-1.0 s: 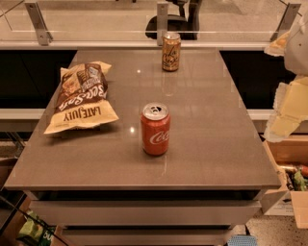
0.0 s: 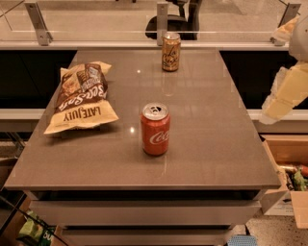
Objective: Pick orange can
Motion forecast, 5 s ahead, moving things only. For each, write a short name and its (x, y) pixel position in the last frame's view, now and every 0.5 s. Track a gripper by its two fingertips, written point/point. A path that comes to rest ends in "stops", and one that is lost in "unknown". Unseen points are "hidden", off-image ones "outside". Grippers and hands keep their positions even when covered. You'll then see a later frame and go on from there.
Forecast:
robot gripper: (266, 120)/(274, 36) (252, 104)/(276, 30) (237, 94)/(274, 34) (222, 86)/(264, 33) (215, 81)/(257, 32) (209, 76)/(250, 30) (204, 72)/(244, 31) (196, 70)/(235, 32) (188, 66)/(225, 32) (181, 63)/(216, 31) (175, 61)/(210, 31)

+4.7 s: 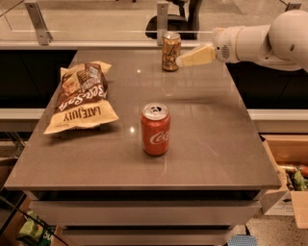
orange LaCroix can: (171, 52) (171, 52) (171, 52) (171, 52) (171, 52) (171, 52) (169, 53) (166, 53) (166, 53) (164, 51) (165, 45)
robot gripper: (179, 62)/(214, 30) (173, 61)/(208, 31) (168, 60)/(201, 32) (163, 59)/(194, 33) (158, 57)/(187, 32) (157, 54)/(180, 32) (157, 51)/(173, 35) (158, 48)/(167, 37) (157, 48)/(167, 37) (155, 45)/(165, 35) (155, 39)/(165, 28)

